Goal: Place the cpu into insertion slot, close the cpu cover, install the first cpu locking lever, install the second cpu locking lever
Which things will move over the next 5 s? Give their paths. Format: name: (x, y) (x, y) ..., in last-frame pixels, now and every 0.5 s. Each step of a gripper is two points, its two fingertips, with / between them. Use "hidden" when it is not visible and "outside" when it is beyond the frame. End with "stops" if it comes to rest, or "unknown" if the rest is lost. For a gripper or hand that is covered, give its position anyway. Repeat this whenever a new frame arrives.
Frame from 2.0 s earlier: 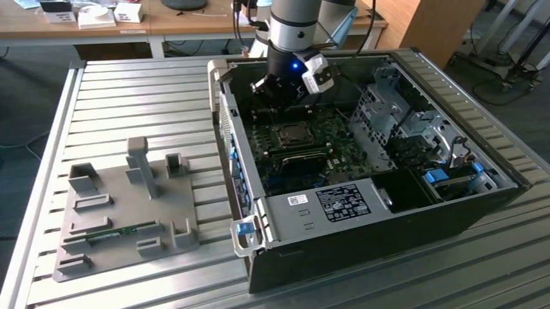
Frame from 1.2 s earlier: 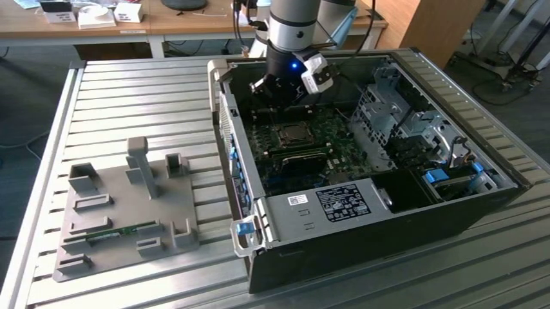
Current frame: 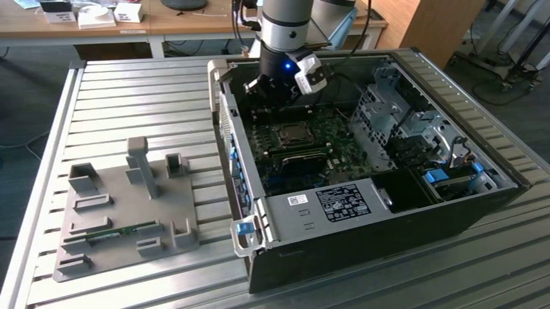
gripper: (275, 119)/(275, 119) (275, 118)/(274, 118) (274, 117)/(274, 117) (273, 115)/(272, 116) (269, 116)/(269, 116) (268, 115)/(268, 115) (267, 112)/(267, 112) (266, 112)/(266, 112) stops

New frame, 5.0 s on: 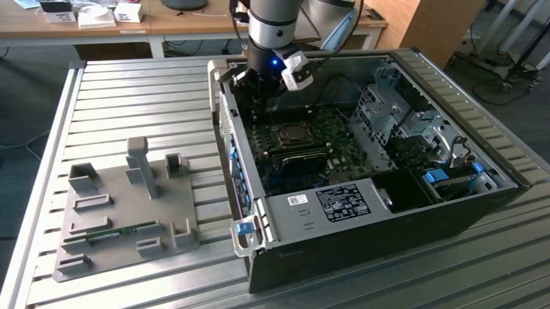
metal cpu locking lever: (267, 118) (267, 118) (269, 116) (272, 115) (277, 113) (288, 116) stops
gripper: (263, 108)/(263, 108) (264, 108)/(264, 108) (267, 107)/(267, 107) (270, 107)/(270, 107) (275, 106)/(275, 106) (279, 106)/(278, 106) (279, 106)/(279, 106) (282, 105)/(282, 105) stops

